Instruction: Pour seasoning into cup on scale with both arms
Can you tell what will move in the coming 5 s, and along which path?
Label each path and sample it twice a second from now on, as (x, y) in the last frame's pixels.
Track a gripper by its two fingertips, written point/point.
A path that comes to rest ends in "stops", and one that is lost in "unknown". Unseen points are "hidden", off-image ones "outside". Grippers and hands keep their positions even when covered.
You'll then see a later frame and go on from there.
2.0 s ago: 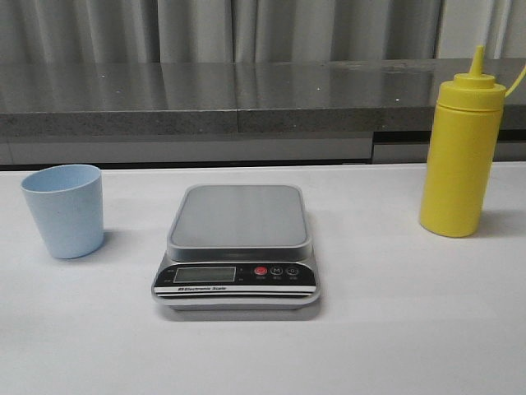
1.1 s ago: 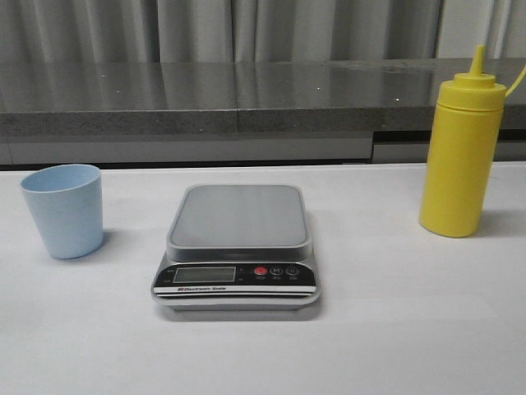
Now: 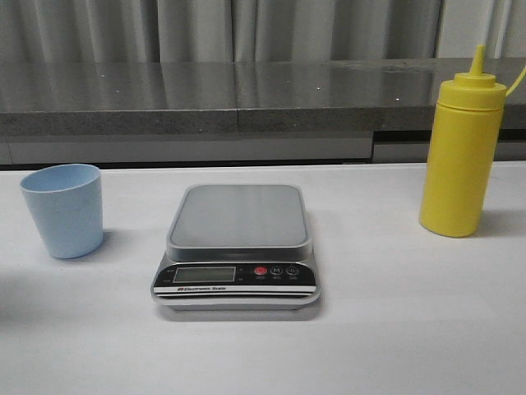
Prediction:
light blue cup: (66, 211) (66, 211) (65, 209) (65, 205) (137, 102) (212, 140) (223, 168) (228, 179) stops
robot's left gripper: outside outside/(40, 161) (23, 207)/(61, 205) (43, 207)/(46, 206) (112, 96)/(115, 96) (192, 126)/(195, 127) (210, 165)/(213, 165) (197, 157)/(229, 161) outside outside outside

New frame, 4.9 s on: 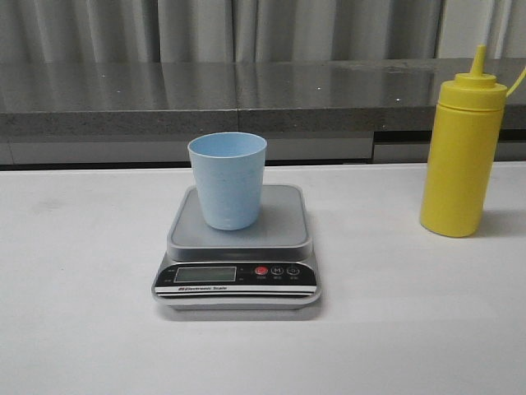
yellow squeeze bottle: (462, 151) (462, 151) (462, 151) (462, 151) (462, 151) (462, 151) (462, 151) (462, 151) (462, 151) (452, 143) (429, 123)
robot's right gripper: outside outside outside outside outside outside (499, 175)/outside (454, 177)/(516, 174) (424, 164)/(479, 160) (424, 173)/(467, 170) (425, 160)/(468, 157)

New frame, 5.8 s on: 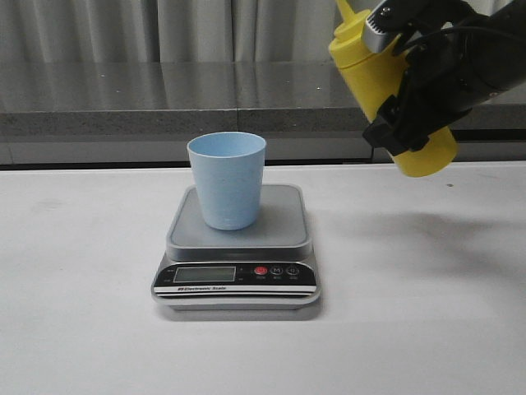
yellow squeeze bottle: (391, 91) (391, 86) (372, 77) (352, 74) (338, 78) (328, 87) (334, 69) (363, 66) (405, 82) (447, 98) (437, 134)
robot's right gripper: (375, 136)/(401, 105) (389, 130)/(399, 87) (380, 111)/(371, 64) (364, 105)/(345, 59) (357, 101)/(337, 56) (347, 109)/(327, 65) (340, 115)/(330, 68) (366, 68)/(400, 36) (400, 73)/(443, 64) (414, 124)/(456, 119) (406, 163)/(445, 159)

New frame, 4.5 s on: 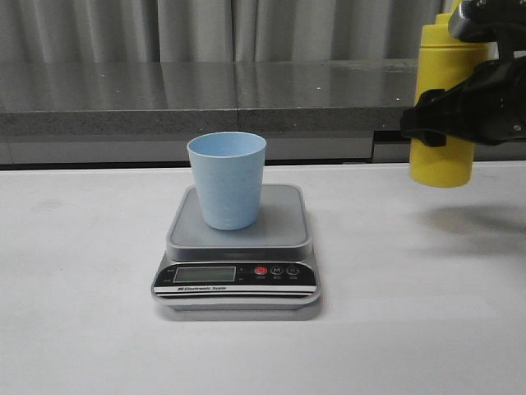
yellow squeeze bottle: (447, 98) (437, 134) (436, 147) (440, 150) (444, 153) stops
robot's right gripper: (414, 124)/(456, 119) (406, 163)/(445, 159) (404, 172)/(443, 167) (409, 177)/(461, 173) (438, 155)/(497, 152) outside outside outside outside outside outside

